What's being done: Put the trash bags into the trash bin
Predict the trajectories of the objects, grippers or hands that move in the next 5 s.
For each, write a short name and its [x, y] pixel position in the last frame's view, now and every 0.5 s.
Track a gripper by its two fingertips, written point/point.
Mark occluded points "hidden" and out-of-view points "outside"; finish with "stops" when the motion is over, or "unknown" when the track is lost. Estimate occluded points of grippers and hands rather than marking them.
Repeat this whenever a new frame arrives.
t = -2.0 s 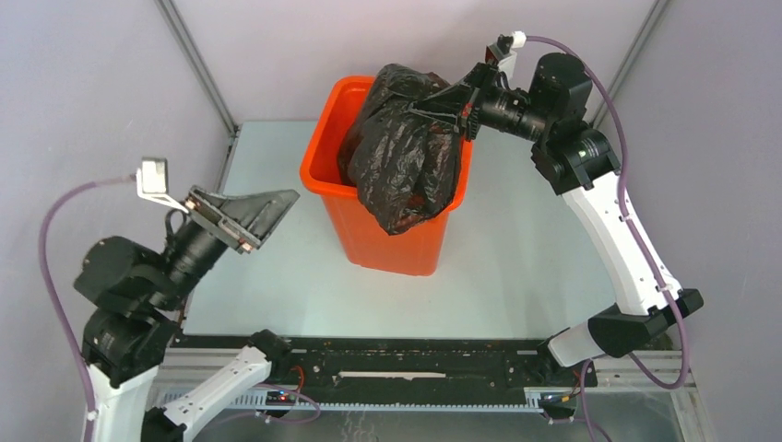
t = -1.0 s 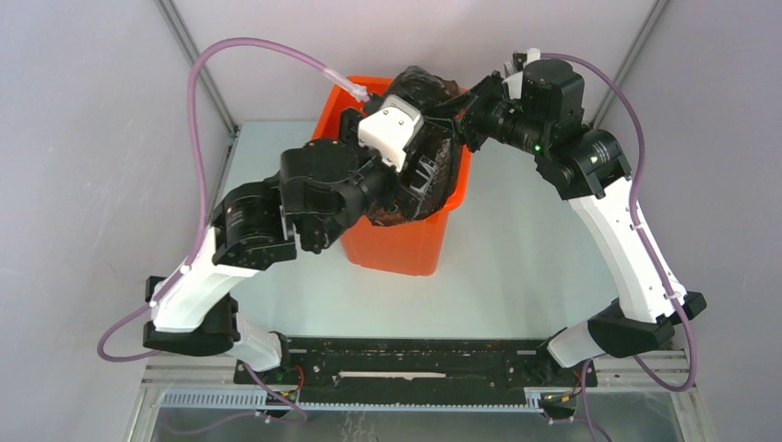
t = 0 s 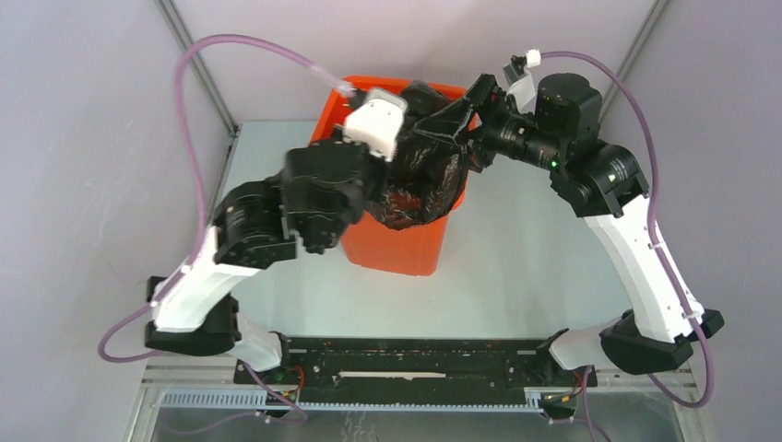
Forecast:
black trash bag: [409, 156] [395, 153] [402, 157] [394, 169] [397, 172] [398, 175] [397, 175] [398, 175] [398, 170] [398, 158] [397, 136]
robot's left gripper: [383, 145]/[383, 145] [322, 131]/[322, 131] [308, 161]/[308, 161] [296, 187]/[296, 187] [303, 192]/[303, 192] [290, 209]/[309, 197] [254, 207]/[290, 209] [272, 157]/[310, 171] [297, 133]/[303, 133] [289, 110]/[289, 110] [300, 102]/[300, 102]
robot's right gripper: [417, 126]/[433, 146] [438, 170]/[455, 177] [470, 179]/[470, 179] [475, 196]/[475, 196] [474, 199]/[478, 200] [473, 197]/[495, 201] [486, 178]/[514, 176] [479, 145]/[507, 142] [468, 119]/[486, 119] [478, 96]/[478, 96] [480, 93]/[480, 93]

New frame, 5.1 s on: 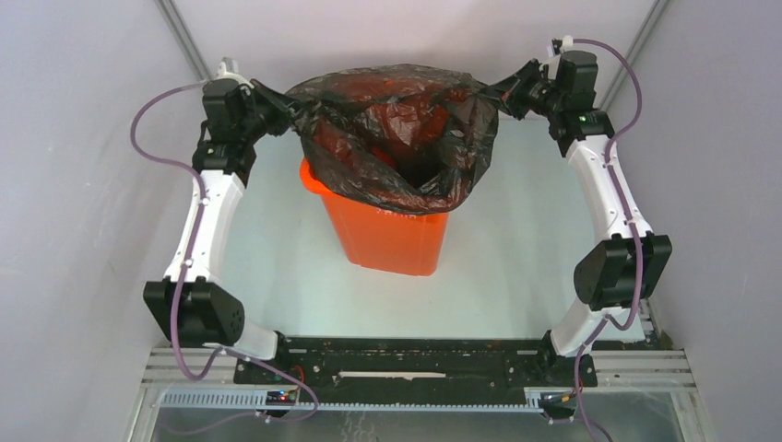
black trash bag: [397, 132] [399, 136] [400, 143] [401, 143] [389, 145] [387, 145] [385, 146] [381, 157] stops
robot's left gripper: [304, 102]/[304, 102] [303, 111]/[304, 110] [307, 148]/[308, 144] [292, 166]/[303, 139] [232, 182]/[248, 148] [267, 190]/[276, 162] [293, 160]/[295, 152] [292, 186]/[292, 186] [291, 190]/[291, 190] [259, 205]/[280, 186] [245, 143]/[276, 132]
robot's right gripper: [481, 92]/[481, 92] [480, 99]/[480, 99] [478, 117]/[478, 117] [475, 120]/[480, 129] [496, 113]/[507, 132] [490, 135]/[500, 153] [475, 156]/[484, 173] [474, 164]/[478, 173] [480, 167]/[480, 167] [487, 163]/[490, 166] [488, 165]/[492, 170]

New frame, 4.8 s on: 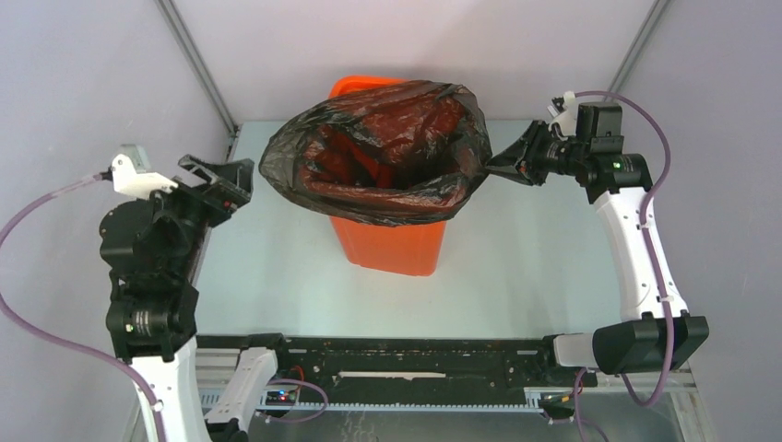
robot's left gripper: [222, 178]/[250, 158] [293, 125]/[316, 123] [281, 100]/[305, 94] [305, 98]/[320, 93] [309, 103]/[319, 101] [317, 106]/[318, 106] [331, 82]/[331, 82] [330, 100]/[330, 100] [323, 140]/[323, 140] [302, 148]/[312, 134] [297, 173]/[306, 154]
robot's right gripper: [488, 165]/[492, 169] [488, 163]/[492, 168] [487, 165]/[492, 170] [487, 163]/[491, 168] [488, 161]/[492, 167] [486, 157]/[492, 165] [481, 150]/[486, 158] [481, 145]/[486, 153] [485, 147]/[491, 155] [500, 133]/[504, 151] [482, 150]/[486, 161]

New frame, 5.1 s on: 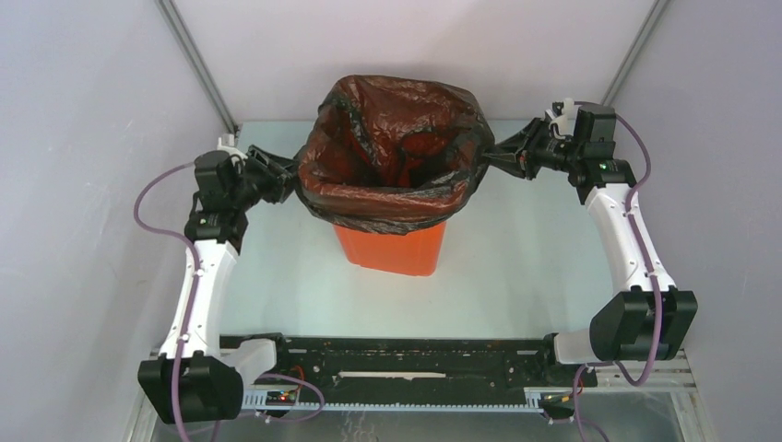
robot's left gripper: [303, 174]/[307, 164] [322, 188]/[322, 188] [321, 189]/[321, 189] [319, 187]/[320, 185] [321, 198]/[324, 192] [326, 196]/[327, 191] [325, 196]/[327, 192] [327, 197]/[329, 193] [328, 197]/[329, 193] [328, 197]/[329, 193] [328, 203]/[330, 200]
robot's right gripper: [483, 153]/[485, 159] [469, 168]/[469, 168] [475, 169]/[479, 176] [498, 117]/[504, 137] [470, 117]/[472, 129] [491, 133]/[493, 153] [491, 193]/[495, 206] [472, 195]/[476, 208] [476, 192]/[479, 205] [471, 205]/[471, 205] [473, 224]/[473, 224]

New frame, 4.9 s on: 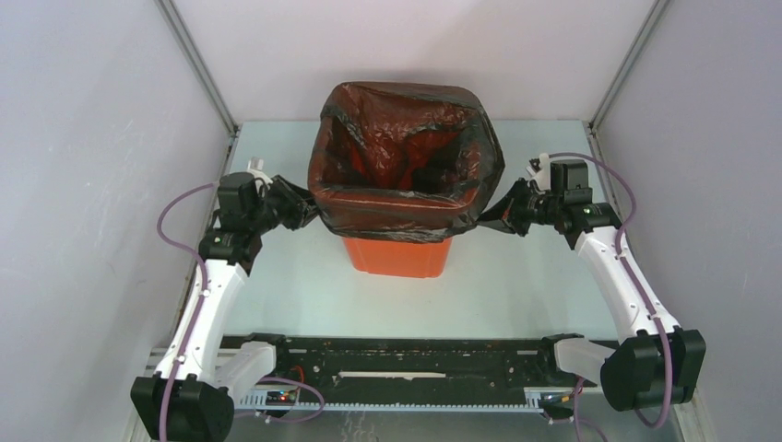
robot's left gripper: [328, 202]/[330, 199] [323, 209]/[330, 197] [297, 185]/[309, 164] [323, 198]/[332, 183] [325, 199]/[333, 184] [326, 201]/[335, 186] [326, 202]/[335, 186] [327, 203]/[336, 187] [327, 203]/[337, 187] [305, 197]/[323, 179] [299, 179]/[316, 159]
robot's right gripper: [475, 221]/[475, 221] [492, 202]/[497, 208] [525, 107]/[542, 121] [394, 127]/[412, 128] [386, 132]/[408, 132] [381, 120]/[410, 121] [380, 160]/[409, 156] [379, 189]/[405, 183] [376, 180]/[405, 174] [429, 91]/[461, 94] [485, 61]/[501, 68]

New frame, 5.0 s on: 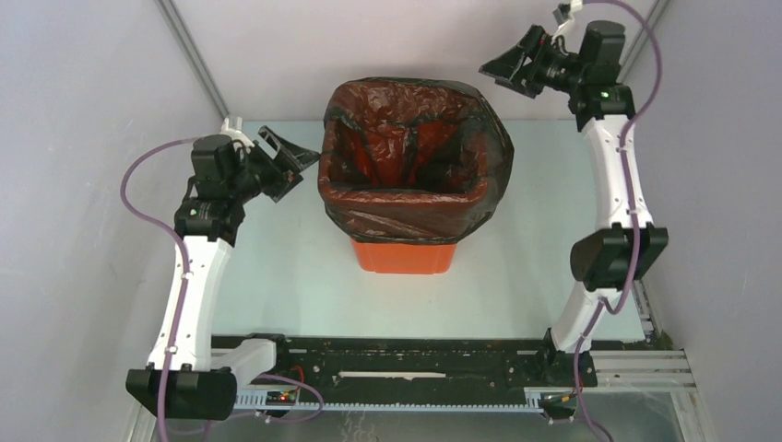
black trash bag: [413, 160] [408, 158] [409, 159] [408, 161] [407, 162] [407, 160] [426, 159] [471, 151] [513, 141] [524, 138] [524, 138]
orange trash bin: [404, 173] [404, 173] [404, 173] [404, 173] [404, 173] [404, 173] [425, 171] [470, 163] [512, 154] [523, 151] [523, 151]
robot's left gripper: [302, 176]/[317, 155] [327, 144]/[331, 121] [316, 157]/[322, 134] [289, 176]/[300, 152] [300, 212]/[309, 188] [320, 238]/[327, 214] [358, 238]/[366, 214] [436, 190]/[444, 166] [413, 215]/[419, 191] [305, 193]/[316, 171] [176, 142]/[196, 127]
robot's right gripper: [481, 69]/[495, 79] [475, 92]/[477, 108] [473, 104]/[473, 104] [469, 123]/[469, 123] [492, 97]/[508, 116] [526, 184]/[555, 205] [486, 255]/[511, 272] [507, 257]/[536, 273] [499, 266]/[529, 280] [488, 249]/[515, 253] [589, 170]/[620, 163]

